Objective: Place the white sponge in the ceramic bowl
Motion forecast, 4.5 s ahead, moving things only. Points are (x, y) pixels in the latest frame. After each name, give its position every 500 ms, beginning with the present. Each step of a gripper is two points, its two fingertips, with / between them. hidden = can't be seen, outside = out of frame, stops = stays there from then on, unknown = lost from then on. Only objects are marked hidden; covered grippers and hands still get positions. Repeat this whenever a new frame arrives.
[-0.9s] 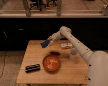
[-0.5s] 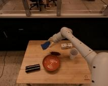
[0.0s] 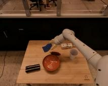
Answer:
blue and white sponge: (47, 48) (48, 51) (49, 54) (50, 57) (51, 59) (51, 59) (51, 60) (51, 61) stops
robot's right gripper: (50, 45)/(50, 44) (51, 48)/(51, 47) (51, 51)/(51, 50) (53, 53)/(52, 53) (53, 55)/(53, 55) (53, 56)/(53, 55) (54, 57)/(53, 56) (53, 58)/(53, 57) (54, 61)/(52, 55) (55, 63)/(51, 53)

